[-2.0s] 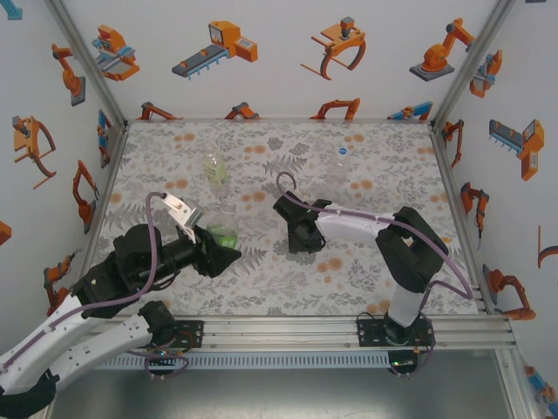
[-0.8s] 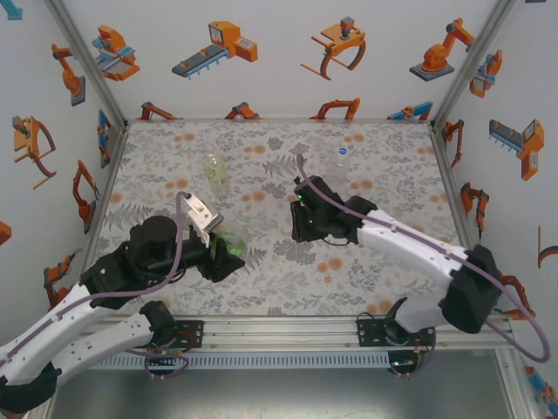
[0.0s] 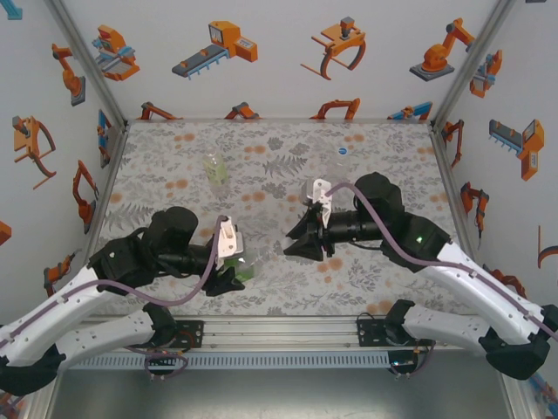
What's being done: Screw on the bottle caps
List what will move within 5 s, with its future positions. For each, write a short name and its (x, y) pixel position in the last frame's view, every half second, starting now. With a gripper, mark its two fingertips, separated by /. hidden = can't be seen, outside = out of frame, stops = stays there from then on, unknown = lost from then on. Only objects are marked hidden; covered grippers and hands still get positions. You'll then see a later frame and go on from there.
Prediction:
clear bottle with green label: (243, 266) (247, 271) (247, 271) (248, 269) (248, 271) (246, 271) (243, 263) (241, 250) (246, 255) (249, 264) (249, 266)
translucent bottle cap: (288, 244) (276, 257) (272, 260) (275, 258) (273, 262) (269, 263) (265, 253) (262, 237) (267, 244) (271, 255) (272, 256)
robot's left gripper: (250, 258)/(252, 279) (253, 264)/(254, 285) (254, 265)/(253, 287) (256, 262)/(256, 284) (257, 266)/(255, 288) (257, 268)/(253, 292) (252, 254)/(253, 276) (247, 238)/(253, 258) (253, 246)/(256, 267) (259, 260)/(258, 283) (258, 259)/(258, 281)
robot's right gripper: (281, 240)/(282, 227) (272, 260)/(269, 244) (268, 265)/(264, 249) (272, 262)/(270, 246) (272, 267)/(269, 250) (272, 270)/(267, 253) (261, 243)/(262, 230) (265, 210)/(273, 215) (268, 206)/(284, 212) (279, 231)/(285, 210) (273, 264)/(269, 239)

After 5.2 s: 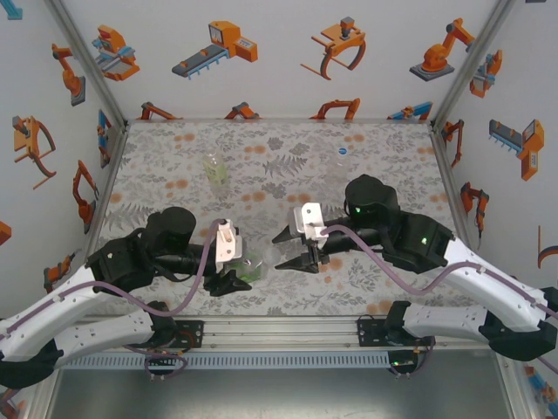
robot's right gripper: (271, 262)/(268, 239) (267, 260)/(264, 244) (264, 245)/(266, 233) (273, 226)/(280, 231) (270, 215)/(284, 219) (277, 234)/(285, 212) (268, 264)/(264, 240) (266, 268)/(262, 251) (263, 255)/(264, 242) (271, 233)/(279, 237) (273, 229)/(280, 235)

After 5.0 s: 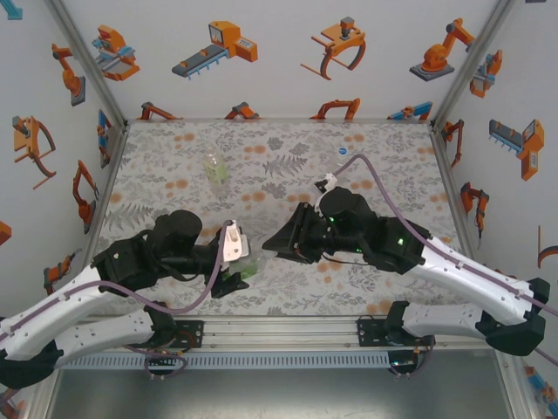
clear bottle with green label: (248, 263) (270, 245) (303, 213) (321, 186) (315, 170) (315, 170) (315, 170) (315, 170) (315, 170) hidden (315, 170)
translucent bottle cap: (269, 251) hidden hidden hidden hidden hidden (318, 155) (318, 155) hidden (318, 155) (318, 155)
robot's left gripper: (253, 250)/(257, 278) (242, 234)/(254, 267) (223, 229)/(247, 247) (210, 235)/(241, 238) (203, 235)/(235, 233) (203, 236)/(235, 234) (202, 237)/(234, 236) (195, 231)/(227, 231) (178, 240)/(210, 240) (162, 250)/(193, 250) (164, 252)/(195, 252)
robot's right gripper: (273, 229)/(281, 235) (297, 216)/(307, 221) (321, 179)/(332, 181) (319, 155)/(329, 155) (314, 140)/(324, 139) (312, 141)/(323, 141) (312, 137)/(325, 137) (315, 135)/(330, 135) (274, 164)/(293, 160) (221, 165)/(242, 152) (197, 157)/(218, 143)

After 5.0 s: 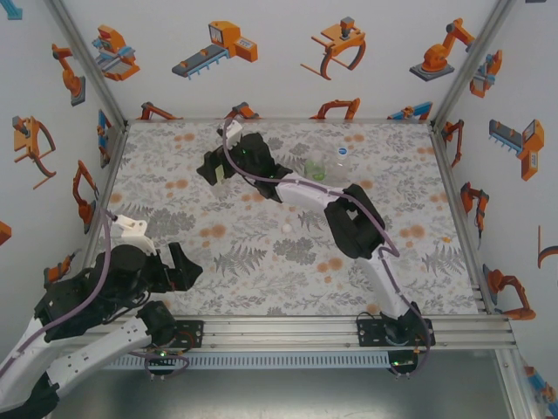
tea bottle with pale yellow label: (216, 171) (216, 171) (215, 174) (223, 183) (235, 206) (242, 213) (248, 219) (253, 224) (252, 222) (245, 219) (228, 219)
robot's left gripper: (164, 252)/(195, 252) (164, 253)/(195, 252) (161, 254)/(191, 253) (166, 247)/(194, 250) (197, 227)/(219, 247) (230, 216)/(243, 253) (250, 213)/(255, 252) (265, 225)/(265, 251) (264, 226)/(265, 249) (253, 222)/(258, 243) (232, 220)/(242, 238)
robot's right gripper: (198, 157)/(218, 143) (193, 152)/(209, 140) (195, 150)/(206, 142) (199, 152)/(210, 144) (210, 169)/(221, 158) (237, 184)/(245, 172) (237, 195)/(243, 182) (235, 190)/(239, 176) (235, 191)/(239, 177) (265, 187)/(278, 165) (280, 187)/(304, 175)

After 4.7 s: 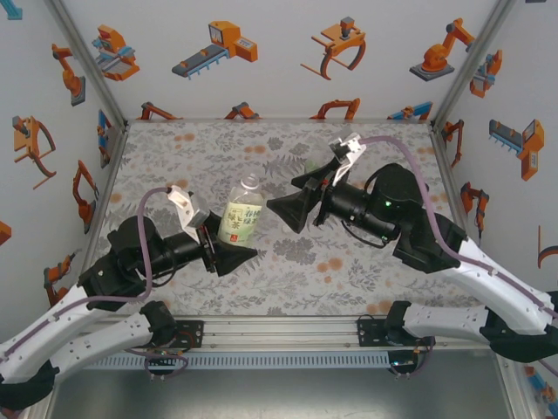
tea bottle with pale yellow label: (241, 217) (220, 221) (209, 226) stops
robot's left gripper: (245, 220)/(253, 239) (224, 223)/(234, 240) (211, 231)/(221, 246) (208, 233)/(219, 247) (209, 231)/(221, 244) stops
robot's right gripper: (275, 182)/(295, 166) (276, 195)/(300, 186) (281, 208)/(295, 208) (277, 215)/(289, 215) (280, 212)/(292, 212) (277, 212)/(290, 212) (276, 211)/(288, 211) (276, 211)/(288, 211) (278, 213)/(290, 212) (278, 214)/(290, 214) (280, 218)/(285, 218)

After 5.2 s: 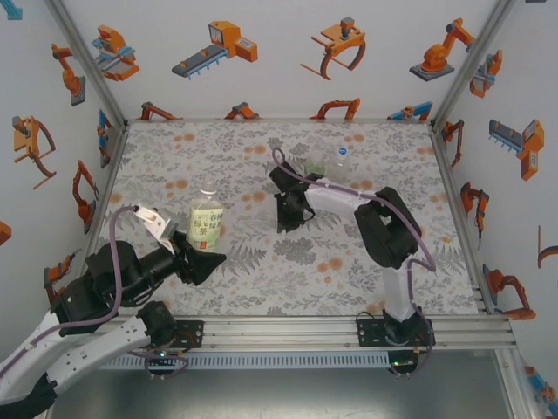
tea bottle with pale yellow label: (206, 224) (213, 223) (220, 221) (214, 221) (213, 222) (213, 223) (215, 223) (217, 223) (219, 223) (226, 230) (239, 247)
white bottle cap: (284, 231) (288, 246) (291, 247) (291, 247) (291, 248) (291, 249) (291, 249) (291, 249) (291, 248) (292, 246) hidden
robot's left gripper: (207, 230)/(220, 241) (215, 229)/(227, 241) (222, 227)/(234, 238) (217, 229)/(229, 240) (215, 230)/(227, 241) (215, 231)/(227, 242) (217, 231)/(229, 242) (218, 231)/(230, 241) (219, 230)/(232, 241) (224, 236)/(236, 250) (237, 252)/(243, 273)
robot's right gripper: (279, 218)/(284, 219) (287, 231)/(293, 234) (292, 230)/(302, 234) (284, 232)/(296, 232) (284, 236)/(295, 234) (284, 235)/(295, 234) (283, 234)/(294, 233) (283, 234)/(294, 233) (284, 235)/(294, 233) (280, 225)/(290, 223) (277, 204)/(286, 198)

